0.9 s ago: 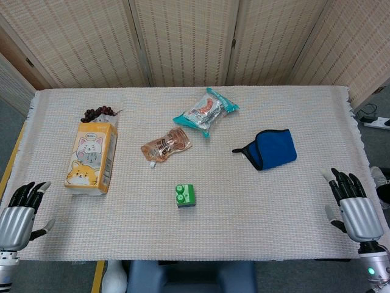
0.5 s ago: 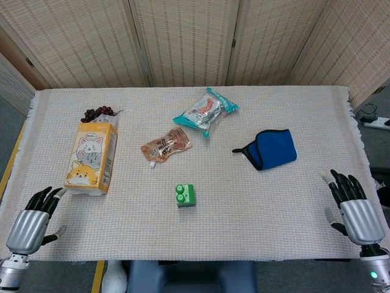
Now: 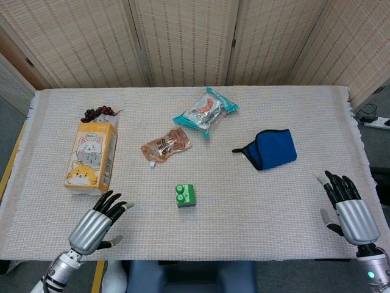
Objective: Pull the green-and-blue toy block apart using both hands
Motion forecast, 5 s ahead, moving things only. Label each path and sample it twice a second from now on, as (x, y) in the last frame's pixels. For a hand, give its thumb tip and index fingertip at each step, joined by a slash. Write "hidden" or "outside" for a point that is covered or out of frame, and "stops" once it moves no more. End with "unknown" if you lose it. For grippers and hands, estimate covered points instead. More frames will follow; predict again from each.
green toy block: (185, 195) (185, 195) (185, 195) (188, 192) (188, 193) (188, 193) (187, 194) (184, 191) (180, 189) (177, 187) (175, 186)
blue toy block: (186, 198) (186, 198) (186, 198) (189, 196) (189, 196) (189, 196) (188, 196) (185, 193) (183, 192) stops
left robot hand: (121, 237)/(133, 204) (161, 226)/(172, 190) (172, 209)/(184, 172) (179, 204)/(188, 173) (177, 212)/(189, 176) (182, 209)/(192, 176) (184, 207)/(190, 180) (181, 203)/(184, 179) (178, 202)/(179, 178) (175, 201)/(175, 177) (174, 200)/(173, 175)
right robot hand: (322, 209)/(314, 173) (325, 204)/(321, 167) (329, 201)/(325, 167) (331, 199)/(327, 162) (329, 201)/(324, 165) (330, 201)/(325, 164) (329, 201)/(325, 166) (327, 202)/(321, 165) (303, 201)/(294, 166) (266, 200)/(256, 168) (225, 201)/(217, 172)

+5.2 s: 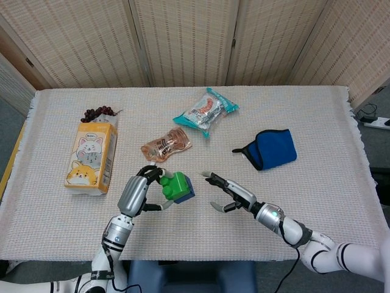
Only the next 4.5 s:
green toy block: (174, 186) (173, 187) (176, 189) (174, 189) (172, 185) (170, 182) (161, 182) (146, 190) (151, 196) (154, 198)
blue toy block: (182, 190) (181, 190) (183, 192) (179, 190) (180, 187) (182, 185) (197, 185) (238, 187) (246, 192) (246, 195)
left robot hand: (173, 200)/(172, 175) (171, 201)/(171, 176) (174, 203)/(175, 178) (176, 202)/(175, 178) (174, 198)/(173, 175) (172, 194)/(170, 171) (163, 194)/(161, 172) (149, 202)/(146, 181) (153, 206)/(151, 185) (153, 208)/(153, 183)
right robot hand: (211, 203)/(202, 173) (197, 202)/(187, 173) (186, 203)/(178, 173) (179, 201)/(175, 177) (179, 198)/(174, 174) (185, 197)/(179, 173) (200, 195)/(191, 173) (245, 197)/(232, 175) (252, 202)/(239, 180) (253, 204)/(239, 182)

